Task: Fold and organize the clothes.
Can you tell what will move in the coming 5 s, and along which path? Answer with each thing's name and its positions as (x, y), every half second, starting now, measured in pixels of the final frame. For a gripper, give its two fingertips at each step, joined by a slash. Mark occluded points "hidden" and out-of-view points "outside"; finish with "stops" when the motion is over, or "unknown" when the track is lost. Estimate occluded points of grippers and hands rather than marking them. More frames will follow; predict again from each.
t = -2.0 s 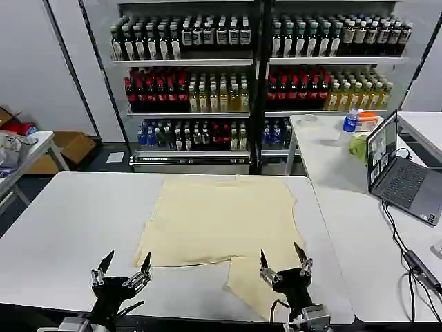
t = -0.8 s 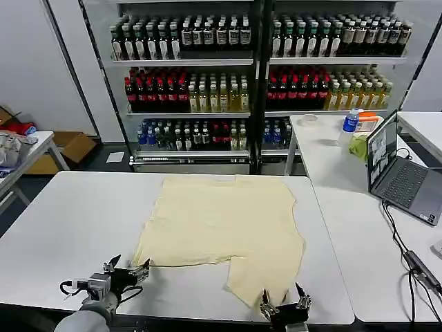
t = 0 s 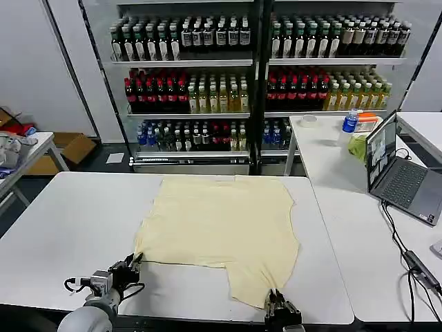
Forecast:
pale yellow T-shirt: (224, 227) (222, 232) (222, 237) (222, 234) (221, 232) (221, 229) stops
robot's left gripper: (139, 259)/(139, 259) (139, 261)/(139, 261) (134, 262)/(134, 262) (119, 254)/(120, 254) (120, 245)/(120, 245) (128, 242)/(130, 243) (118, 244)/(142, 246) (114, 247)/(138, 248) (118, 246)/(142, 248) (119, 252)/(143, 252) (136, 251)/(136, 251)
robot's right gripper: (274, 291)/(274, 291) (281, 287)/(281, 287) (293, 285)/(293, 285) (300, 266)/(300, 266) (287, 246)/(287, 246) (276, 236)/(276, 236) (263, 245)/(287, 237) (274, 256)/(299, 249) (276, 268)/(300, 262) (271, 271)/(292, 267) (280, 269)/(280, 269)

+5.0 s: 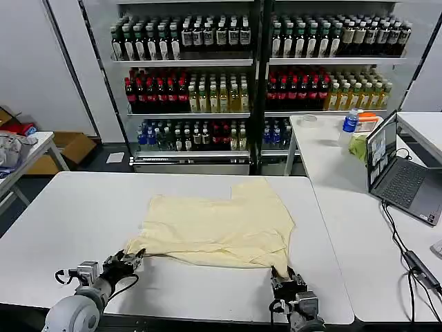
pale yellow T-shirt: (220, 228) (222, 229) (223, 233) (225, 244) (227, 254) (227, 260) stops
robot's left gripper: (136, 251)/(136, 251) (140, 252)/(141, 252) (143, 252)/(143, 252) (141, 260)/(141, 260) (140, 284)/(140, 284) (122, 284)/(147, 288) (107, 261)/(133, 262) (109, 238)/(133, 237) (132, 224)/(153, 224) (146, 222)/(167, 222) (161, 224)/(165, 224)
robot's right gripper: (280, 269)/(280, 269) (282, 270)/(282, 270) (288, 270)/(288, 270) (297, 278)/(297, 278) (299, 296)/(299, 296) (290, 298)/(317, 288) (294, 259)/(321, 252) (275, 222)/(299, 217) (265, 206)/(286, 202) (261, 199)/(281, 197) (263, 199)/(274, 198)

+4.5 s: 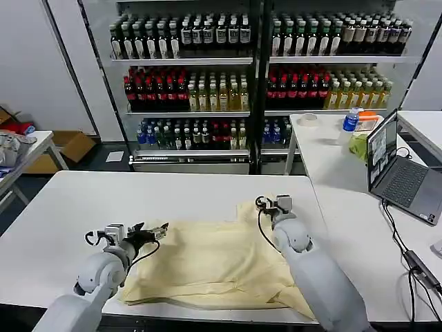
pale yellow T-shirt: (227, 261) (226, 262) (225, 262) (225, 262) (224, 261) (225, 264) (226, 270) (228, 277) stops
robot's left gripper: (146, 222)/(167, 222) (161, 224)/(165, 224) (163, 227)/(165, 227) (160, 225)/(162, 225) (154, 220)/(156, 220) (149, 223)/(151, 223) (149, 237)/(151, 237) (147, 253)/(148, 253) (137, 261)/(159, 263) (127, 259)/(151, 258) (130, 266)/(154, 262)
robot's right gripper: (261, 199)/(281, 197) (263, 199)/(274, 198) (269, 202)/(269, 202) (268, 197)/(268, 197) (269, 188)/(269, 188) (284, 197)/(284, 197) (300, 216)/(300, 216) (306, 238)/(306, 238) (288, 250)/(313, 248) (287, 253)/(313, 249) (291, 246)/(317, 242)

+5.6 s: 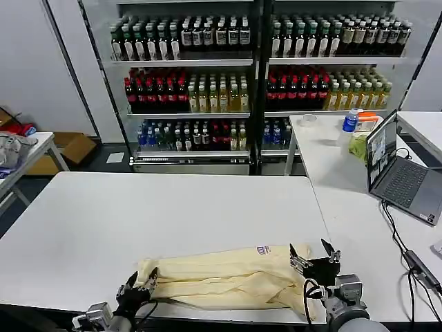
pale yellow T-shirt: (229, 279) (204, 277) (179, 274) (167, 272) (172, 272) (178, 272) (181, 272) stops
robot's left gripper: (147, 272)/(149, 271) (146, 272)/(148, 271) (119, 259)/(120, 258) (64, 242)/(66, 242) (90, 232)/(92, 232) (143, 238)/(145, 237) (186, 244)/(188, 243) (198, 249)/(219, 244) (179, 242)/(199, 237) (131, 252)/(152, 244) (134, 265)/(152, 255)

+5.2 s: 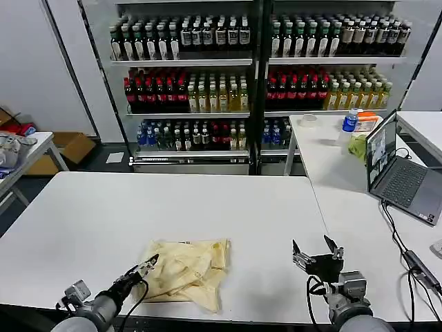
pale yellow T-shirt: (183, 273) (183, 273) (176, 272) (161, 268) (109, 255) (76, 243) (115, 243) (154, 242) (181, 243) (189, 244) (191, 244)
robot's left gripper: (138, 265)/(155, 255) (153, 262)/(157, 259) (154, 261)/(157, 259) (133, 249)/(134, 247) (36, 203)/(40, 203) (69, 218)/(72, 219) (137, 235)/(139, 236) (188, 240)/(190, 241) (214, 226)/(236, 233) (219, 213)/(241, 215) (146, 214)/(171, 215)
robot's right gripper: (295, 241)/(321, 236) (296, 241)/(323, 237) (297, 241)/(324, 237) (297, 238)/(324, 234) (292, 234)/(318, 230) (294, 235)/(321, 232) (295, 237)/(322, 234) (296, 237)/(322, 234) (296, 234)/(323, 231) (290, 226)/(317, 222) (287, 222)/(314, 218)

